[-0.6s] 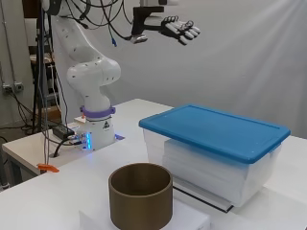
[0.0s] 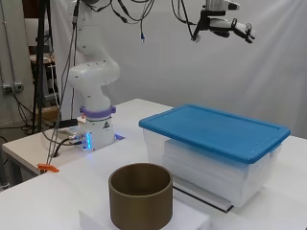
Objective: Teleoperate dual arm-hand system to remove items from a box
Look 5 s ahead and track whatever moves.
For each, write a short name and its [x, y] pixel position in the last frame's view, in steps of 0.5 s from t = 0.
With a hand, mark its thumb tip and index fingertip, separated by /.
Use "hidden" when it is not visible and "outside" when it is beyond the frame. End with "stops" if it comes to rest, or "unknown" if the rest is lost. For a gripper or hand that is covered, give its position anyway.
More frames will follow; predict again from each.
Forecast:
blue plastic lid: [214, 130] [214, 130] [214, 130] [214, 130] [214, 130] [215, 131] [219, 130] [219, 130] [220, 131] [223, 135] hidden
clear plastic storage box: [213, 159] [213, 159] [213, 159] [213, 159] [213, 159] [213, 159] [217, 158] [217, 158] [218, 158] [221, 160] [223, 159]
five-fingered robot hand: [228, 35]/[255, 34] [198, 53]/[223, 53] [169, 71]/[191, 73] [161, 99]/[188, 96] [161, 112]/[196, 103] [161, 113]/[186, 111] [181, 88]/[213, 86] [166, 104]/[199, 103] [169, 111]/[205, 103] [175, 112]/[209, 115] [188, 119]/[215, 121]

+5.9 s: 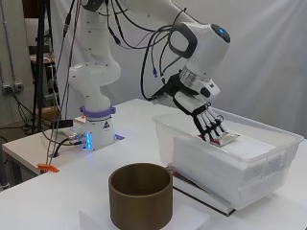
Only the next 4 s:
red and white snack packet: [220, 138] [219, 122] [217, 106] [194, 97] [157, 136] [144, 154] [141, 181] [144, 193] [144, 194]
five-fingered robot hand: [211, 131]/[225, 133] [211, 117]/[227, 120] [210, 103]/[229, 106] [190, 95]/[210, 97] [160, 132]/[176, 137] [149, 151]/[161, 157] [160, 142]/[166, 164] [199, 105]/[219, 111] [215, 60]/[249, 56]

